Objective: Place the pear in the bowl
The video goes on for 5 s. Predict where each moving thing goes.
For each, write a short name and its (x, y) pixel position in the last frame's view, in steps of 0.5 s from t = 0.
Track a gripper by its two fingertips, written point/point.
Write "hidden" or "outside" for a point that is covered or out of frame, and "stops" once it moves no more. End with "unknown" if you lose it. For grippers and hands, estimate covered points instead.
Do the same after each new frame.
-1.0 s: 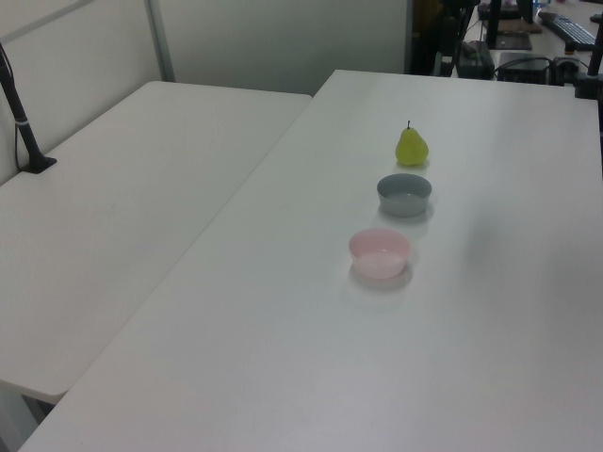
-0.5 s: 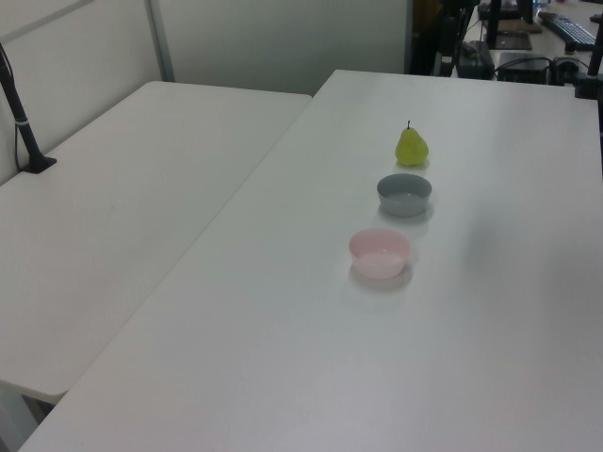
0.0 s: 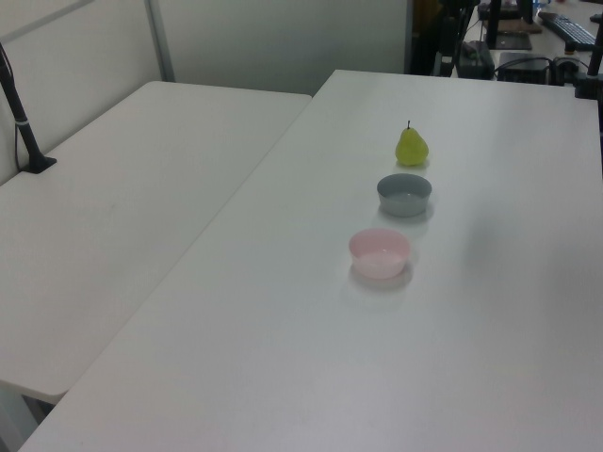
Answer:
green pear: (412, 148) (412, 148) (412, 148) (412, 148) (412, 148) (412, 148) (412, 148) (411, 147) (421, 122) (438, 91) (446, 79)
gripper: (453, 61)/(446, 75) (451, 58)/(453, 72) (453, 51)/(464, 65) (445, 54)/(452, 70) (434, 81)/(435, 98) (420, 110)/(420, 129) (412, 132)/(410, 148) (411, 136)/(409, 147) (421, 110)/(420, 120) (439, 76)/(438, 86) (452, 63)/(452, 72)

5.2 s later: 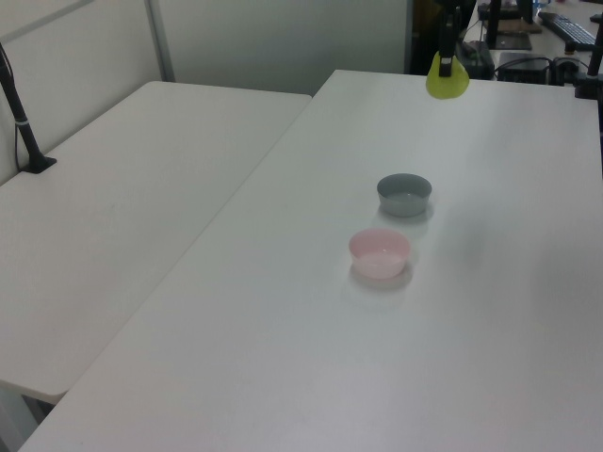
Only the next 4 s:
green pear: (448, 77) (431, 103) (403, 158) (384, 205) (373, 239) (374, 245) stops
gripper: (446, 67)/(445, 75) (434, 89)/(431, 98) (405, 142)/(400, 153) (379, 202)/(374, 215) (371, 225)/(367, 239) (372, 230)/(368, 246) (376, 213)/(367, 238) (407, 149)/(396, 171) (450, 79)/(433, 96)

